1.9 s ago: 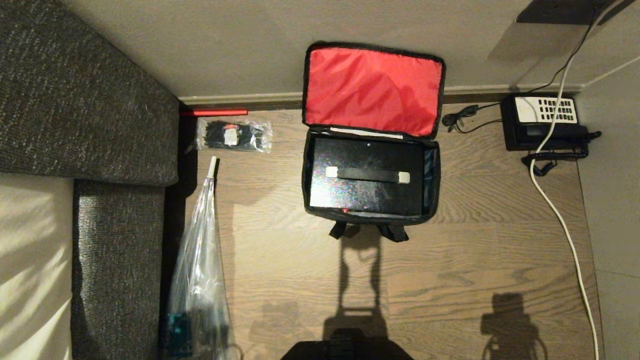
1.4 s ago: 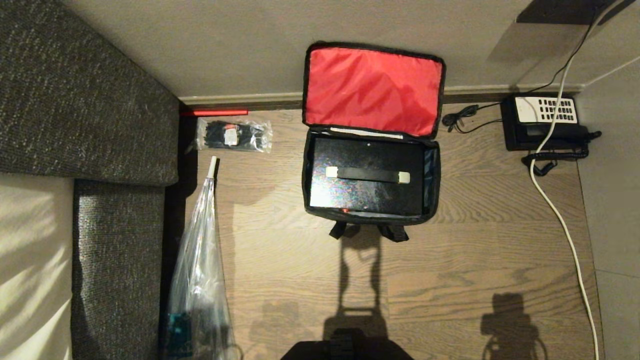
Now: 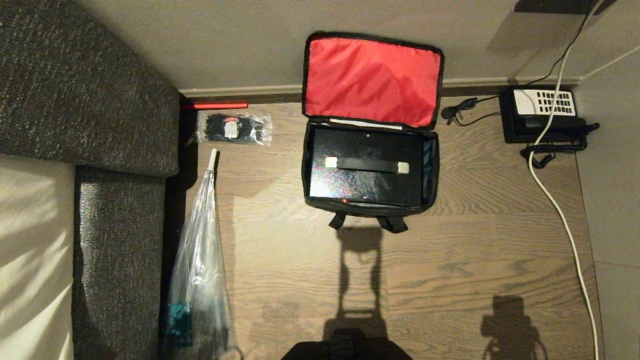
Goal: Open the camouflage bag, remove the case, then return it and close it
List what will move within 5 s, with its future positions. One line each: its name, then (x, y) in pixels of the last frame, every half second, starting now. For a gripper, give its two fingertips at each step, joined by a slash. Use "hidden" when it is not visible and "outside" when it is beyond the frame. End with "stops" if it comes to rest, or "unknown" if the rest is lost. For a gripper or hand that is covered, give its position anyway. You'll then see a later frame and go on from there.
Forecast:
camouflage bag with red-lined lid: (371, 126) (371, 126) (368, 139) (366, 147) stops
black case with handle: (366, 167) (366, 167) (364, 175) (363, 180) stops
robot's right gripper: outside outside outside outside outside outside outside outside (600, 258)/(601, 258) (414, 214)/(415, 214) (372, 214)/(372, 213)

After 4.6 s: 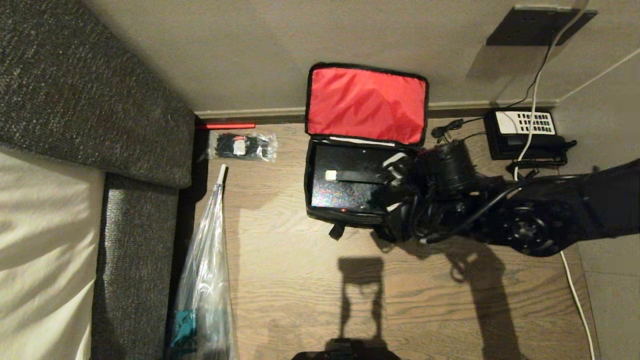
robot's right gripper: (392, 214)/(392, 213) (368, 213)/(369, 212) (361, 222)/(370, 209) (354, 221)/(374, 193) (369, 201)/(381, 164) (365, 200)/(379, 165) (362, 203)/(376, 169) (372, 193)/(383, 158) (373, 181)/(386, 148) (373, 172)/(390, 142) (370, 171)/(386, 144)

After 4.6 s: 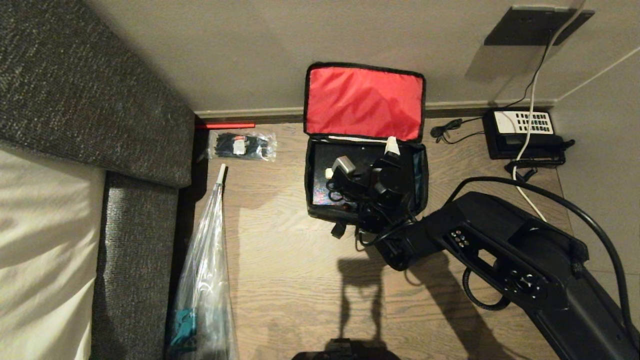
camouflage bag with red-lined lid: (365, 146) (365, 146) (365, 146) (365, 146) (371, 144) (386, 140) (384, 138) (379, 139) stops
black case with handle: (363, 179) (363, 179) (363, 179) (363, 179) (368, 177) (380, 173) (379, 167) (376, 166) (375, 166) (373, 167) (369, 169)
robot's right gripper: (372, 173)/(389, 144) (370, 174)/(385, 147) (373, 177)/(379, 165) (376, 173)/(377, 170) (378, 159)/(380, 157) (385, 146)/(387, 143) (384, 135)/(386, 132) (382, 132)/(384, 128) (382, 131)/(385, 127) (379, 138)/(382, 134) (374, 142)/(376, 139)

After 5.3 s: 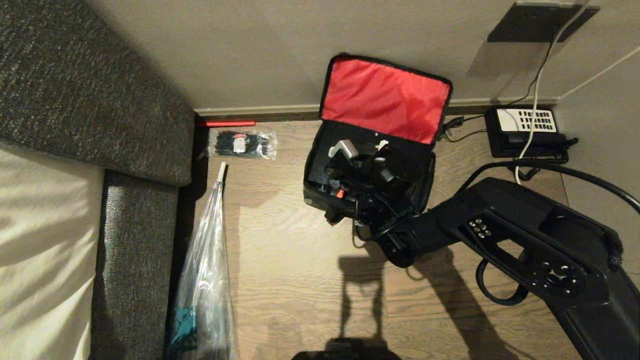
black case with handle: (370, 168) (373, 159) (377, 153) (382, 148) (385, 143) (391, 135) (409, 130) (431, 127) (459, 128) (485, 128) (506, 130)
robot's right gripper: (375, 140)/(377, 137) (380, 127)/(383, 123) (385, 119)/(389, 116) (390, 117)/(394, 113) (396, 104)/(400, 100) (405, 94)/(409, 89) (424, 82)/(429, 77) (461, 82)/(467, 77) (507, 82)/(513, 77) (542, 80)/(549, 75) (574, 84)/(582, 79)

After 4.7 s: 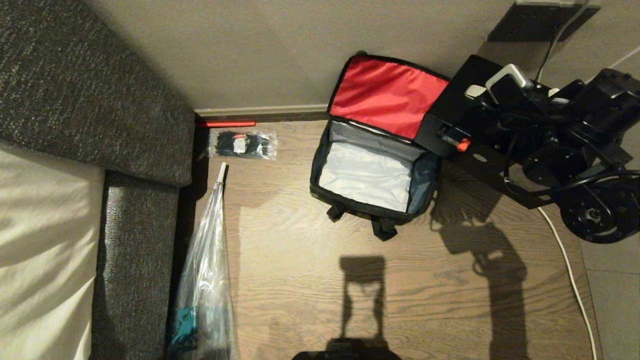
black case with handle: (496, 128) (514, 132) (522, 141) (519, 150) (512, 159) (507, 170) (506, 177) stops
robot's right gripper: (558, 83)/(566, 78) (584, 86)/(592, 82) (599, 98)/(605, 93) (594, 112)/(600, 108) (583, 126)/(588, 123) (562, 148)/(566, 146) (555, 158)/(559, 155) (550, 165)/(554, 162) (540, 175)/(558, 165) (521, 193)/(551, 174) (511, 191)/(539, 172)

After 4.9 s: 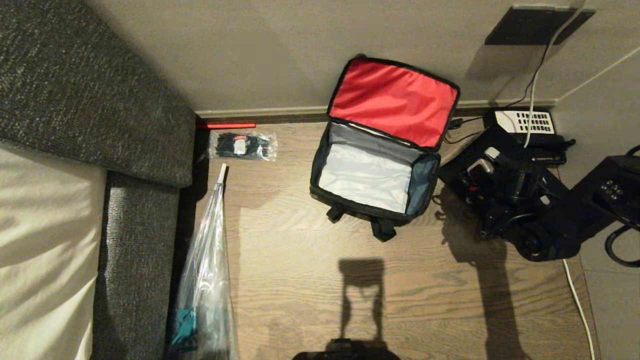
robot's right gripper: (506, 197)/(539, 174) (559, 159)/(561, 157) outside outside outside stops

